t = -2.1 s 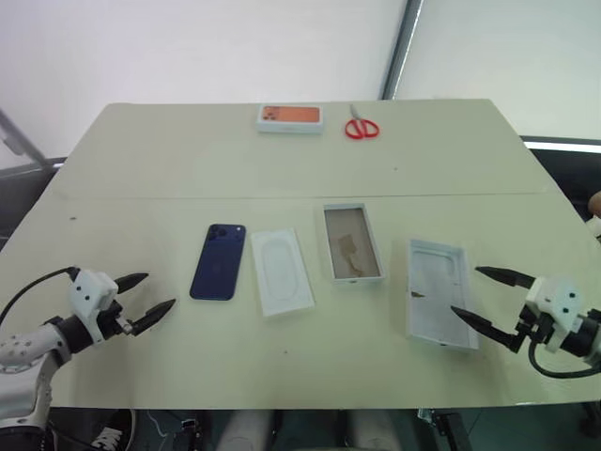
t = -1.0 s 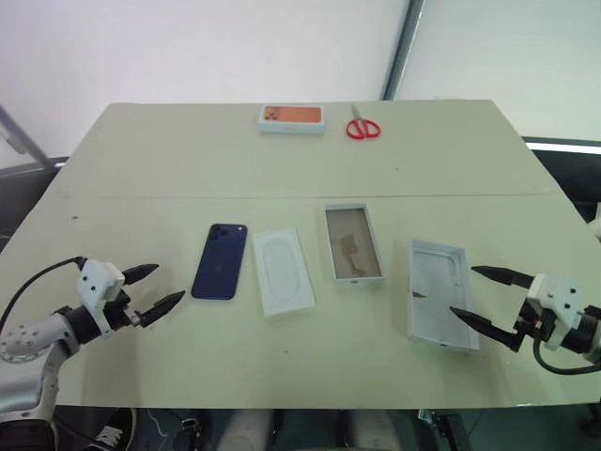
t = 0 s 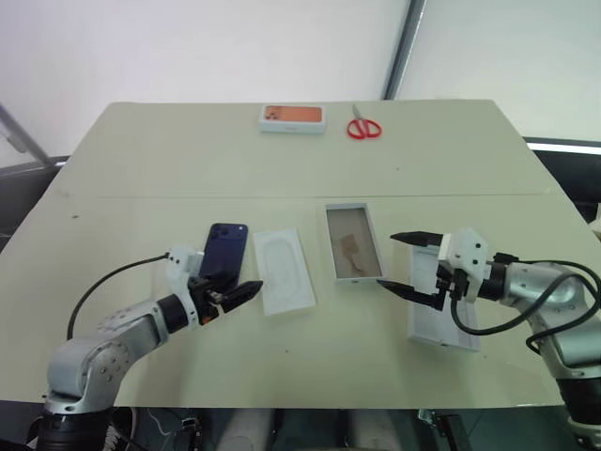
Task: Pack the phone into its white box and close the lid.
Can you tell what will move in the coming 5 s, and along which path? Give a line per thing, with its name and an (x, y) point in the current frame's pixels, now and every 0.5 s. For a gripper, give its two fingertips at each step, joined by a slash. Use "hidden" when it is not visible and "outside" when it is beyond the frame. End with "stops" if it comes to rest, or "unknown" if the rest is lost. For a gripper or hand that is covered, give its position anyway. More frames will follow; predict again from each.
white insert tray: (283, 272) (284, 271) (285, 271) (283, 258) (279, 241) (284, 233) (288, 229) (297, 238) (307, 257) (307, 247) (313, 256)
white box base with brown interior: (353, 243) (354, 243) (355, 243) (355, 243) (354, 243) (352, 245) (329, 256) (319, 261) stops
left gripper: (237, 275)/(263, 282) (259, 277)/(276, 281) (282, 281)/(287, 279) (272, 275)/(277, 273) (263, 263)/(268, 261) (266, 256)/(269, 255) (270, 252)/(275, 251) (277, 260)/(282, 259) (285, 277)/(289, 276) (285, 267)/(290, 266) (294, 268)/(299, 267)
right gripper: (390, 237)/(377, 280) (389, 236)/(375, 279) (390, 236)/(374, 277) (375, 241)/(364, 284) (357, 247)/(351, 292) (348, 279)/(347, 285) (325, 291)/(323, 297) (334, 278)/(331, 296) (369, 251)/(362, 287) (362, 249)/(355, 285) (362, 247)/(353, 282)

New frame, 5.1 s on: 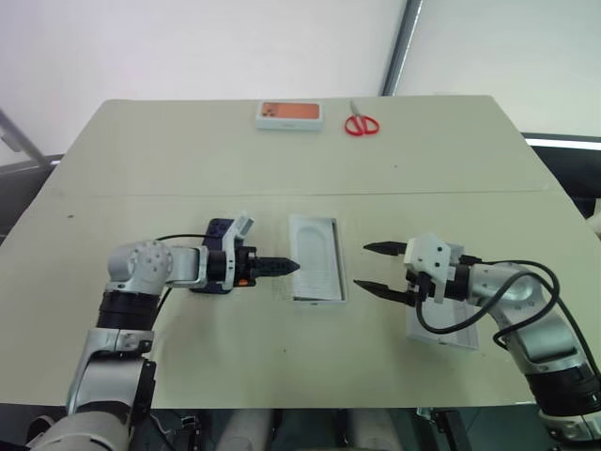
dark blue phone: (219, 257) (216, 257) (212, 257) (212, 257) (212, 257) (212, 257) (212, 257) (212, 258) (214, 259) (224, 259) (231, 257)
left gripper: (296, 268)/(300, 267) (269, 249)/(280, 255) (234, 234)/(252, 249) (223, 233)/(243, 256) (222, 232)/(244, 255) (225, 232)/(247, 256) (211, 240)/(229, 255) (189, 259)/(196, 258) (198, 261)/(205, 258) (209, 260)/(218, 258) (217, 259)/(226, 256)
right gripper: (362, 247)/(353, 281) (354, 237)/(344, 271) (341, 227)/(329, 261) (320, 236)/(313, 257) (307, 253)/(307, 256) (305, 260)/(305, 263) (283, 248)/(283, 251) (244, 242)/(244, 245) (236, 254)/(236, 258) (243, 255)/(243, 259) (250, 254)/(250, 258)

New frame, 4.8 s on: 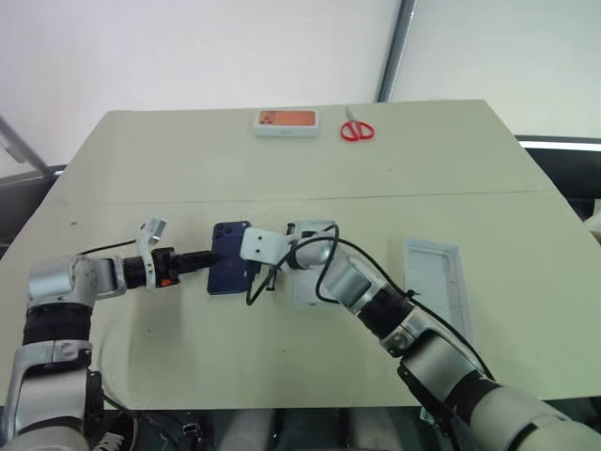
dark blue phone: (230, 257) (232, 256) (233, 255) (227, 251) (223, 252) (221, 251) (215, 243) (228, 251) (228, 254) (232, 258) (235, 256)
white box lid: (438, 294) (438, 294) (437, 294) (435, 293) (431, 291) (429, 290) (428, 289) (426, 287) (433, 289) stops
left gripper: (215, 259)/(224, 256) (220, 260)/(229, 257) (227, 260)/(237, 258) (242, 260)/(251, 256) (239, 262)/(247, 258) (237, 267)/(243, 264) (229, 260)/(234, 256) (241, 269)/(246, 266) (241, 273)/(247, 270) (244, 277)/(250, 274) (246, 276)/(252, 273)
right gripper: (249, 255)/(249, 258) (252, 254)/(252, 257) (253, 254)/(253, 257) (249, 254)/(249, 258) (246, 253)/(246, 259) (244, 252)/(244, 262) (242, 240)/(233, 262) (292, 271)/(289, 312) (309, 285)/(308, 313) (312, 287)/(310, 303) (308, 298)/(306, 307)

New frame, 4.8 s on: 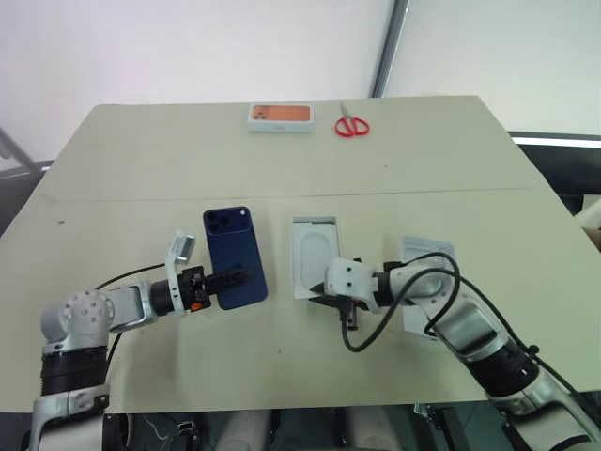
dark blue phone: (235, 257) (235, 254) (234, 251) (234, 249) (236, 249) (243, 253) (263, 258) (278, 263) (293, 266) stops
white insert tray: (317, 260) (311, 278) (312, 275) stops
white box base with brown interior: (317, 258) (311, 275) stops
left gripper: (246, 277)/(252, 274) (247, 273)/(253, 271) (245, 271)/(251, 268) (245, 269)/(251, 266) (249, 269)/(255, 266) (255, 274)/(261, 271) (273, 277)/(279, 275) (287, 281)/(293, 279) (301, 283)/(306, 281) (316, 279)/(322, 277) (316, 278)/(323, 277)
right gripper: (310, 289)/(308, 299) (304, 310)/(303, 320) (297, 296)/(295, 328) (299, 277)/(298, 297) (300, 275)/(299, 279) (321, 268)/(321, 271) (347, 283)/(347, 286) (348, 301)/(347, 304) (343, 297)/(343, 300) (343, 292)/(343, 295) (340, 290)/(340, 292)

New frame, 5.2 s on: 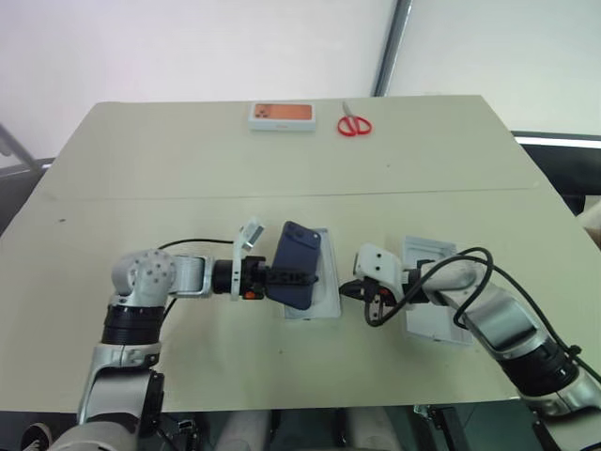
dark blue phone: (294, 266) (310, 269) (310, 270) (308, 272) (308, 272) (309, 272) (311, 272) (322, 271) (339, 271) (357, 272) (377, 282)
white box base with brown interior: (311, 273) (309, 273) (309, 273) (309, 273) (309, 273) (310, 273) (312, 273) (323, 272) (340, 272) (357, 274) (377, 284)
white box lid: (437, 290) (437, 290) (439, 290) (439, 290) (439, 291) (439, 291) (439, 292) (442, 294) (447, 296) (444, 295) (462, 303)
left gripper: (312, 280)/(319, 278) (318, 285)/(332, 285) (300, 284)/(315, 283) (283, 286)/(292, 283) (273, 275)/(280, 274) (264, 266)/(268, 267) (269, 264)/(270, 267) (288, 266)/(289, 269) (311, 268)/(312, 271) (330, 267)/(331, 270) (348, 276)/(348, 279)
right gripper: (338, 288)/(338, 291) (335, 286)/(335, 288) (335, 284)/(335, 287) (334, 282)/(334, 285) (335, 276)/(335, 278) (336, 269)/(336, 272) (339, 267)/(339, 269) (350, 270)/(350, 273) (364, 273)/(364, 276) (383, 278)/(383, 281) (403, 287)/(403, 289)

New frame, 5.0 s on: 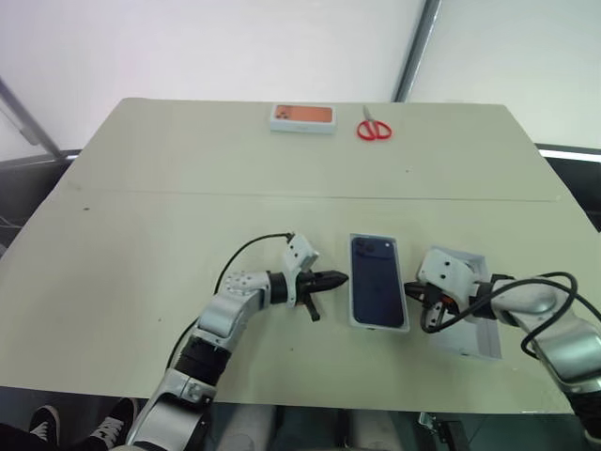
white box lid: (462, 303) (472, 305) (482, 307) (484, 306) (485, 305) (485, 305) (485, 305) (472, 299) (424, 250) (357, 240) (329, 248)
left gripper: (348, 276)/(348, 279) (339, 272)/(339, 275) (325, 265)/(325, 268) (294, 259)/(297, 278) (265, 254)/(272, 293) (247, 266)/(256, 310) (248, 266)/(258, 309) (249, 264)/(261, 308) (251, 254)/(265, 294) (251, 238)/(269, 274) (252, 233)/(272, 267)
right gripper: (403, 287)/(403, 289) (411, 293)/(411, 296) (418, 299)/(418, 302) (431, 280)/(418, 292) (445, 256)/(417, 280) (451, 292)/(425, 311) (454, 293)/(436, 309) (444, 299)/(443, 313) (404, 252)/(402, 254) (349, 240)/(345, 236) (321, 243)/(317, 240)

